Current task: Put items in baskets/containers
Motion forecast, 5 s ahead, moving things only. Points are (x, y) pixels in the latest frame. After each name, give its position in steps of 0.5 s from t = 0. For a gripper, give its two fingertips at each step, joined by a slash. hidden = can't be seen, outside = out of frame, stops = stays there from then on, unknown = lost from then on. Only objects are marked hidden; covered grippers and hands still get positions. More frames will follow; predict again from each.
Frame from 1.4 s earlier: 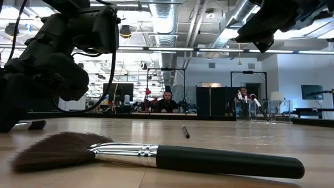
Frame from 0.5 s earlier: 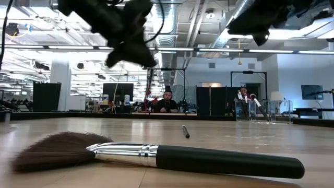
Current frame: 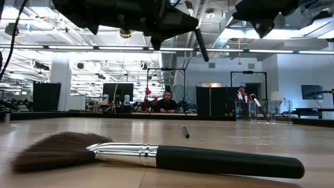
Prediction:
small black makeup brush: (198, 31) (200, 30) (202, 28) (204, 26) (204, 31) (205, 36) (208, 42) (225, 52) (241, 63) (254, 77) (257, 98)
robot's left gripper: (197, 24)/(198, 22) (202, 17)/(202, 15) (199, 21)/(199, 19) (200, 16)/(200, 13) (200, 16)/(200, 14) (200, 24)/(200, 21) (193, 27)/(194, 24) (161, 23)/(163, 14) (159, 22)/(161, 11) stops
robot's right gripper: (237, 11)/(234, 17) (217, 19)/(215, 26) (207, 25)/(205, 36) (197, 28)/(195, 39) (195, 27)/(194, 33) (195, 37)/(195, 39) (201, 44)/(201, 45) (223, 47)/(225, 47) (246, 67)/(248, 67) (251, 81)/(253, 81) (253, 98)/(255, 97)

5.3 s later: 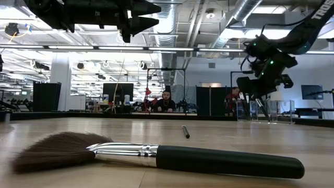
large fan makeup brush: (158, 156) (158, 156) (158, 156) (158, 156) (158, 156) (158, 156) (160, 155) (168, 151) (175, 148) (174, 148) (187, 147)
robot's left gripper: (159, 20)/(161, 10) (159, 20)/(161, 9) (159, 20)/(161, 10) (157, 41)/(160, 31) (156, 42)/(159, 31) (146, 19)/(147, 6) (144, 6)/outside outside outside outside outside
robot's right gripper: (255, 97)/(257, 97) (253, 93)/(261, 92) (244, 83)/(251, 84) (239, 88)/(243, 90) (226, 70)/(228, 73) (195, 46)/(197, 55) (159, 87)/(165, 95) (148, 140)/(155, 132) (164, 158)/(166, 148) (168, 162)/(170, 154) (195, 173)/(194, 168)

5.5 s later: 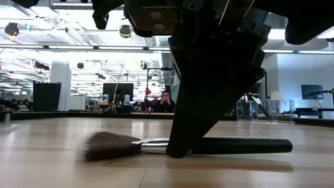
large fan makeup brush: (188, 146) (198, 126) (219, 69) (243, 30) (257, 43) (266, 52) (267, 49) (259, 48) (252, 50) (249, 58) (256, 71)
robot's left gripper: outside outside outside outside (138, 0)/outside (141, 11)/outside (144, 28)/(148, 18) (154, 44)/(159, 36) (154, 55)/(160, 48) (155, 43)/(160, 35) (151, 19)/(153, 10)
robot's right gripper: (204, 187)/(201, 181) (195, 161)/(194, 158) (205, 58)/(204, 59) (241, 30)/(240, 31) (250, 43)/(251, 44) (263, 50)/(264, 51) (265, 50)/(267, 50) (256, 47)/(257, 47) (249, 50)/(250, 50) (242, 53)/(244, 54) (252, 65)/(254, 65)

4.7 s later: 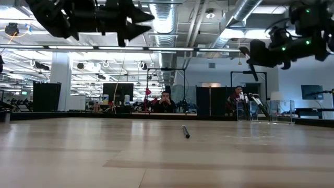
large fan makeup brush: (250, 64) (260, 75) (263, 80) (263, 81) (263, 82) (265, 96) (270, 114) (280, 121) stops
robot's right gripper: (246, 62)/(247, 62) (258, 72)/(259, 72) (259, 77)/(261, 77) (259, 78)/(262, 78) (260, 78)/(263, 78) (260, 85)/(264, 85) (260, 88)/(263, 88) (246, 82)/(249, 82) (259, 79)/(261, 78) (256, 97)/(259, 97) (254, 100)/(259, 99)

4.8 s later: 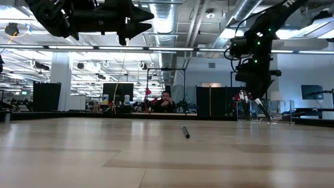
small black makeup brush: (259, 107) (256, 104) (249, 101) (231, 98) (223, 103) (220, 105) stops
clear acrylic brush organizer: (265, 112) (262, 109) (254, 105) (235, 103) (227, 108) (224, 110) stops
robot's right gripper: (255, 99)/(260, 98) (257, 109)/(260, 107) (249, 102)/(249, 102) (222, 93)/(222, 93) (220, 109)/(220, 109) (212, 77)/(215, 77) (245, 84)/(249, 83) (259, 111)/(266, 109) (260, 115)/(267, 112) (259, 108)/(265, 105) (269, 122)/(275, 117)

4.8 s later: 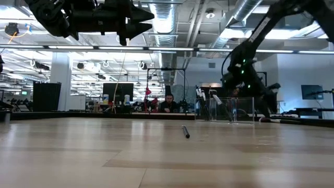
large fan makeup brush: (280, 121) (280, 121) (280, 121) (278, 121) (271, 121) (263, 121) (261, 121) (261, 121) (261, 120) (248, 102) (224, 71)
robot's left gripper: (152, 25)/(154, 17) (153, 25)/(155, 17) (153, 27)/(155, 19) (152, 30)/(154, 22) (152, 31)/(154, 23) stops
robot's right gripper: (270, 117)/(276, 112) (267, 121)/(273, 118) (267, 119)/(273, 117) (265, 124)/(271, 122) (250, 122)/(255, 121) (236, 115)/(241, 115) (253, 111)/(257, 111) (258, 122)/(260, 121) (259, 125)/(260, 124) (244, 108)/(244, 108) (214, 58)/(215, 58)

